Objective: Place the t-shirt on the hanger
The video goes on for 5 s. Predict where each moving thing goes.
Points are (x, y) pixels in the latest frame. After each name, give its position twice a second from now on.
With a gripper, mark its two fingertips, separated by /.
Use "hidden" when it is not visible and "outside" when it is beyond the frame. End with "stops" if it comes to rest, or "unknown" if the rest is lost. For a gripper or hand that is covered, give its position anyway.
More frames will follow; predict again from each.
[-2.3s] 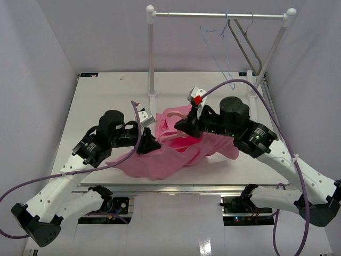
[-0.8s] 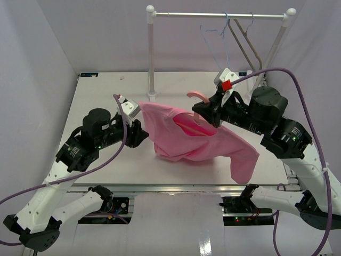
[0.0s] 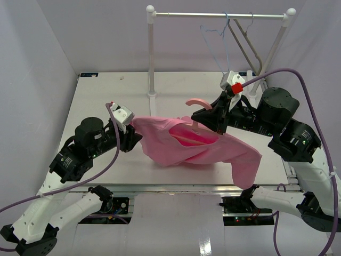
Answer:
pink t-shirt: (197, 145) (197, 146) (198, 149) (191, 147) (183, 146) (178, 149) (172, 153) (165, 160) (161, 164) (159, 165) (158, 165)
pink plastic hanger: (194, 131) (194, 132) (197, 134) (190, 132) (181, 130) (175, 133) (170, 142) (165, 163) (168, 186) (170, 196) (170, 196)
left gripper: (137, 131)/(143, 137) (136, 130)/(140, 133) (129, 127)/(130, 128) (135, 119)/(139, 125) (142, 111)/(150, 121) (154, 120)/(158, 131) (162, 130)/(163, 140) (161, 134)/(161, 138) (157, 130)/(157, 132) (154, 139)/(155, 142) (152, 146)/(155, 149)
right gripper: (193, 115)/(191, 118) (193, 115)/(191, 118) (196, 119)/(195, 122) (188, 118)/(186, 121) (178, 116)/(177, 119) (171, 118)/(170, 122) (170, 123)/(169, 127) (178, 129)/(176, 136) (180, 144)/(178, 154) (181, 168)/(179, 178) (178, 191)/(181, 199)

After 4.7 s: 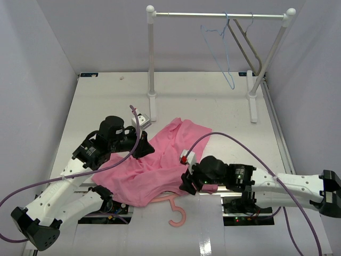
pink t-shirt: (158, 165) (158, 165) (158, 165) (158, 165) (158, 165) (161, 159) (160, 151) (156, 153) (161, 151) (163, 151) (167, 152)
pink plastic hanger: (170, 196) (170, 196) (170, 196) (170, 196) (171, 196) (170, 178) (167, 156) (165, 154) (167, 148) stops
left gripper: (152, 148)/(155, 151) (152, 146)/(154, 149) (151, 146)/(153, 149) (150, 146)/(153, 150) (149, 146)/(152, 150) (147, 145)/(150, 152) (147, 142)/(150, 152) (152, 141)/(154, 152) (157, 144)/(158, 154) (159, 146)/(160, 150) (161, 148)/(162, 151)
right gripper: (182, 178)/(180, 188) (175, 193)/(179, 201) (168, 199)/(175, 206) (167, 202)/(175, 207) (168, 204)/(177, 205) (170, 187)/(174, 190) (169, 164)/(172, 168) (170, 162)/(173, 165) (173, 155)/(175, 157) (172, 152)/(174, 155) (182, 136)/(193, 146)

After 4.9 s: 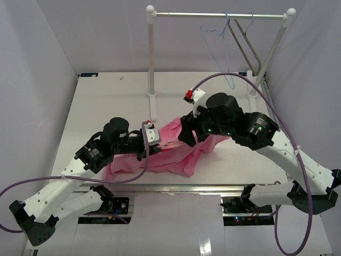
pink t-shirt: (165, 152) (177, 155) (175, 156) (173, 158) (169, 162) (169, 161) (168, 159) (168, 159) (168, 159) (166, 156) (164, 154)
pink plastic hanger: (168, 146) (170, 149) (170, 150) (170, 151) (167, 153) (167, 152) (167, 151) (165, 152) (163, 152) (161, 150) (158, 147)
left gripper: (160, 147)/(161, 150) (163, 152)/(165, 155) (163, 151)/(165, 156) (163, 149)/(165, 158) (165, 143)/(166, 154) (165, 141)/(166, 152) (164, 140)/(166, 150) (168, 144)/(169, 150) (169, 146)/(169, 149) (165, 143)/(166, 146) (163, 140)/(163, 143)
right gripper: (179, 138)/(192, 146) (200, 124)/(194, 142) (184, 129)/(180, 140) (167, 134)/(166, 138) (164, 135)/(164, 139) (165, 134)/(164, 138) (165, 133)/(164, 137) (163, 135)/(163, 138) (170, 132)/(168, 137) (199, 119)/(189, 130) (208, 126)/(199, 134)

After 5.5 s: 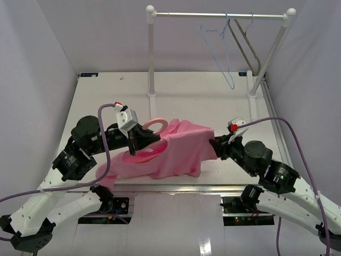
pink t-shirt: (161, 152) (161, 152) (161, 153) (162, 154) (164, 156) (166, 155) (168, 155) (178, 149) (189, 143) (185, 111) (183, 86)
pink plastic hanger: (155, 144) (153, 143) (151, 141) (155, 145) (160, 148) (164, 149) (167, 149) (180, 132) (194, 114) (188, 78) (181, 50)
left gripper: (160, 137)/(160, 139) (158, 135)/(158, 137) (156, 133)/(156, 135) (160, 137)/(161, 140) (166, 141)/(166, 144) (169, 142)/(170, 145) (173, 142)/(173, 145) (157, 128)/(166, 134) (140, 112)/(158, 122) (140, 121)/(157, 129) (141, 125)/(157, 134)
right gripper: (215, 138)/(209, 140) (217, 137)/(215, 139) (221, 137)/(220, 139) (216, 132)/(211, 142) (211, 127)/(202, 145) (205, 137)/(198, 151) (199, 151)/(194, 158) (206, 144)/(202, 149) (214, 135)/(212, 139) (195, 98)/(193, 101) (181, 69)/(180, 71)

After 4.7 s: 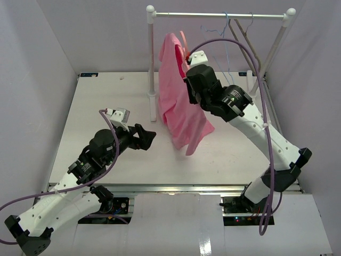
pink t-shirt: (183, 95) (183, 79) (183, 68) (184, 61) (184, 60) (185, 61) (187, 63) (186, 66) (186, 67) (187, 69) (188, 71)
pink plastic hanger: (184, 60) (178, 42) (178, 33) (182, 29) (183, 30) (187, 31) (189, 33) (188, 36) (189, 36) (188, 37) (189, 39)
left gripper: (140, 125)/(156, 133) (142, 125)/(158, 135) (143, 130)/(159, 140) (144, 134)/(160, 143) stops
right gripper: (186, 79)/(184, 82) (178, 60)/(175, 62) (177, 50)/(174, 52) (179, 45)/(177, 47) (180, 47)/(178, 48) (186, 50)/(184, 52) (191, 55)/(189, 58) (190, 58)/(188, 61) (191, 59)/(189, 61) (188, 60)/(191, 65) (183, 67)/(191, 74)

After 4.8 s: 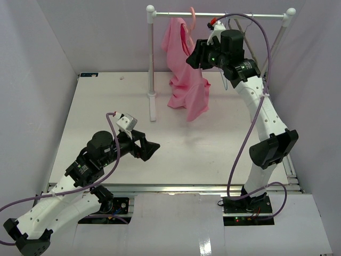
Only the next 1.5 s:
left gripper: (144, 134)/(160, 145) (147, 130)/(163, 141) (149, 130)/(167, 140) (152, 139)/(167, 148)
right gripper: (186, 61)/(193, 68) (181, 93)/(188, 101) (189, 137)/(195, 150) (202, 146)/(207, 161)

